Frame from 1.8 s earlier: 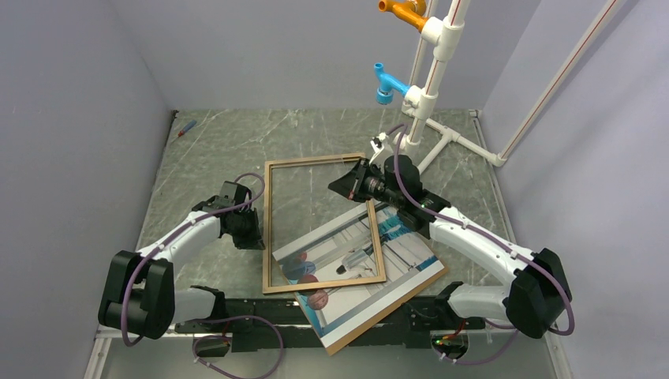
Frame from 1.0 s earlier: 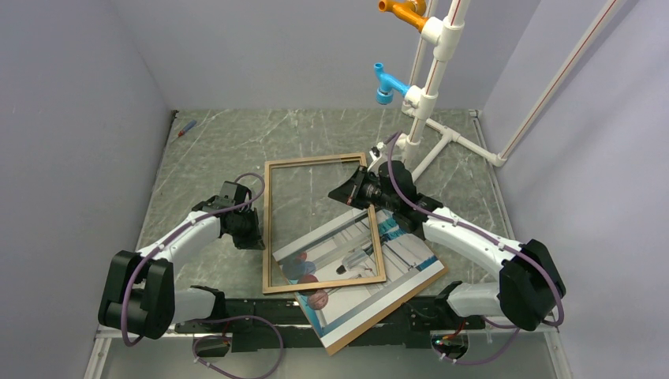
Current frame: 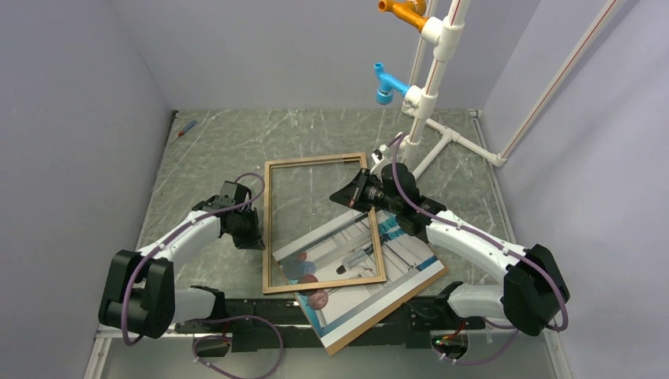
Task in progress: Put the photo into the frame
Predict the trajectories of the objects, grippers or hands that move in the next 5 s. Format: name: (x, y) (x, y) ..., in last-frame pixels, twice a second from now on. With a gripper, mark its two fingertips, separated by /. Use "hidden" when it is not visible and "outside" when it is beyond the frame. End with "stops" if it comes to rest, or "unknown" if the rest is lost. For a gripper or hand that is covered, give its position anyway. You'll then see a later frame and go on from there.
robot's right gripper: (331, 197)/(331, 197) (331, 199)/(331, 199) (331, 200)/(331, 200) (331, 199)/(331, 199) (330, 200)/(330, 200) (328, 201)/(328, 202) (324, 199)/(324, 199) (330, 205)/(334, 206) (325, 210)/(342, 214) (327, 211)/(353, 216) (336, 216)/(364, 220)

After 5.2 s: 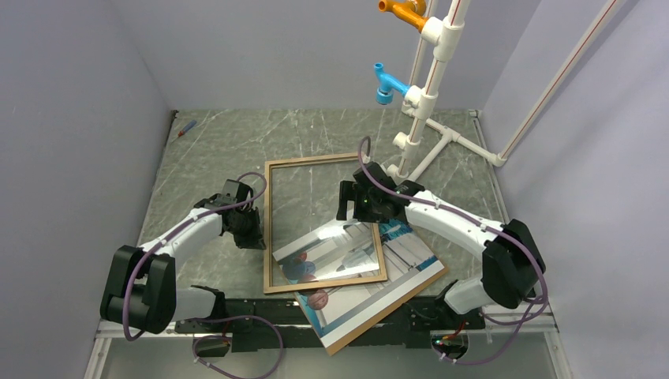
wooden picture frame: (319, 221) (319, 221) (319, 221) (319, 221) (316, 221) (293, 214) (270, 204) (256, 195) stops
clear glass pane: (318, 221) (318, 221) (319, 221) (319, 221) (316, 221) (293, 214) (270, 204) (256, 195) stops
robot's left gripper: (265, 247)/(265, 247) (265, 247)/(265, 247) (260, 241)/(265, 240) (266, 214)/(287, 215) (271, 210)/(289, 214) (270, 211)/(289, 215) (269, 212)/(288, 217) (265, 210)/(285, 216) (265, 211)/(285, 217) (281, 225)/(302, 227) (310, 228)/(335, 235)
robot's right gripper: (338, 217)/(367, 219) (342, 221)/(373, 220) (346, 222)/(377, 221) (360, 234)/(389, 236) (357, 239)/(376, 241) (341, 243)/(350, 242) (313, 232)/(320, 232) (291, 223)/(300, 222) (285, 222)/(309, 219) (329, 234)/(355, 235) (370, 266)/(395, 275)

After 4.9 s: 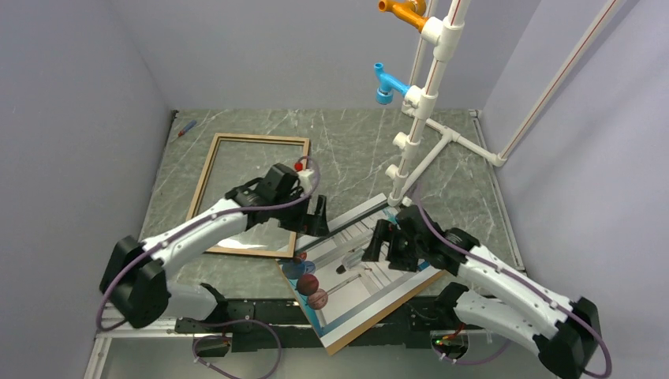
wooden picture frame: (254, 194) (254, 194) (254, 194) (255, 197) (260, 202) (261, 204) stops
clear glass pane: (254, 194) (254, 194) (254, 194) (255, 197) (260, 202) (261, 204) stops
photo print with white back: (355, 266) (355, 266) (355, 266) (356, 267) (363, 269) (369, 270) stops
robot's left gripper: (305, 229)/(329, 235) (313, 228)/(339, 236) (313, 231)/(338, 238) (317, 235)/(340, 241) (322, 243)/(345, 247) (325, 240)/(348, 242) (325, 244)/(349, 245) (328, 238)/(352, 242) (343, 241)/(361, 245) (347, 239)/(363, 242) (344, 247)/(346, 247)
robot's right gripper: (363, 257)/(388, 265) (381, 282)/(408, 294) (387, 287)/(414, 299) (391, 283)/(418, 295) (404, 270)/(431, 284) stops

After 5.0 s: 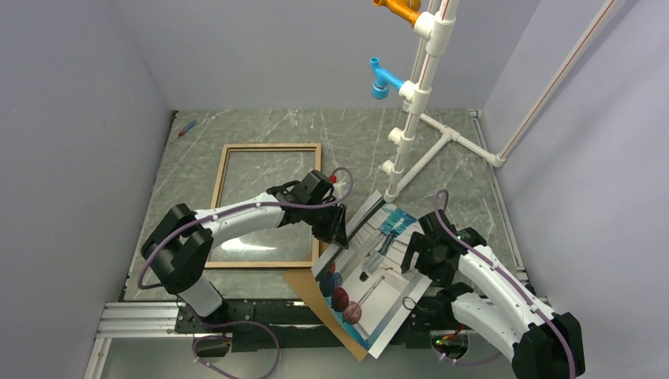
photo print with white back: (373, 269) (355, 263) (321, 242) (240, 183) (218, 189) (231, 202) (254, 216) (270, 225) stops
robot's left gripper: (343, 246)/(348, 247) (330, 246)/(330, 246) (287, 229)/(287, 229) (222, 184)/(222, 184) (208, 179)/(208, 179) (242, 195)/(242, 195) (288, 207)/(288, 207) (295, 212)/(325, 216) (274, 227)/(298, 221) (246, 221)/(269, 214) (234, 208)/(259, 212)
robot's right gripper: (403, 271)/(431, 283) (401, 267)/(428, 279) (399, 263)/(428, 276) (398, 250)/(427, 264) (399, 241)/(427, 254) (400, 258)/(426, 275) (394, 254)/(420, 271) (381, 248)/(405, 262) (352, 259)/(377, 266) (320, 254)/(347, 254) (310, 247)/(336, 248)

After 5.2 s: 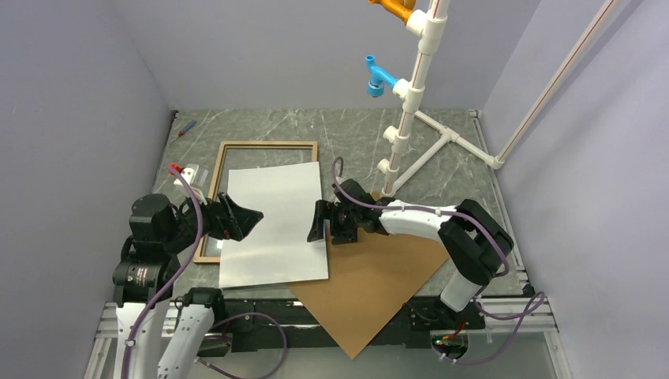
photo print with white back: (274, 225) (273, 225) (271, 224) (270, 216) (270, 203) (267, 199) (262, 199) (263, 200) (261, 199) stops
robot's right gripper: (308, 240)/(331, 242) (308, 234)/(323, 238) (313, 235)/(316, 236) (312, 229)/(312, 229) (305, 208)/(306, 208) (299, 200)/(299, 200) (295, 201)/(295, 201) (297, 206)/(298, 206) (296, 207)/(296, 207) (292, 206)/(292, 206) (284, 205)/(307, 210)

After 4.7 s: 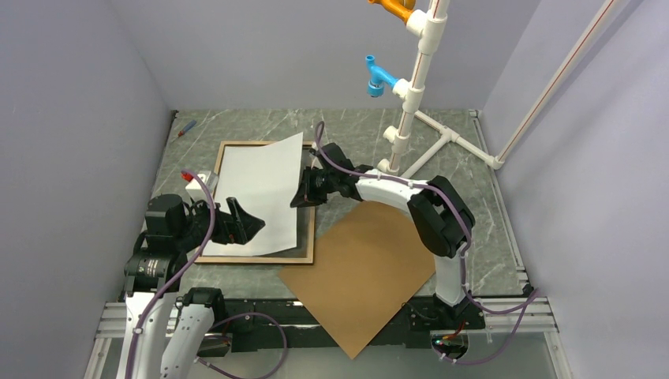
robot's left gripper: (239, 218)/(263, 221) (242, 222)/(266, 224) (242, 222)/(266, 223) (243, 217)/(267, 219) (243, 219)/(267, 222) (245, 223)/(268, 224) (253, 230)/(273, 230) (274, 246)/(294, 245) (316, 241)/(341, 249) (331, 231)/(356, 240) (328, 229)/(354, 237)
robot's right gripper: (290, 206)/(292, 206) (286, 194)/(310, 198) (293, 136)/(316, 144) (299, 148)/(320, 160) (306, 145)/(322, 158) (308, 145)/(322, 158) (336, 179)/(352, 192) (369, 243)/(393, 257) (380, 258)/(406, 274) (373, 267)/(398, 283) (383, 271)/(410, 286)

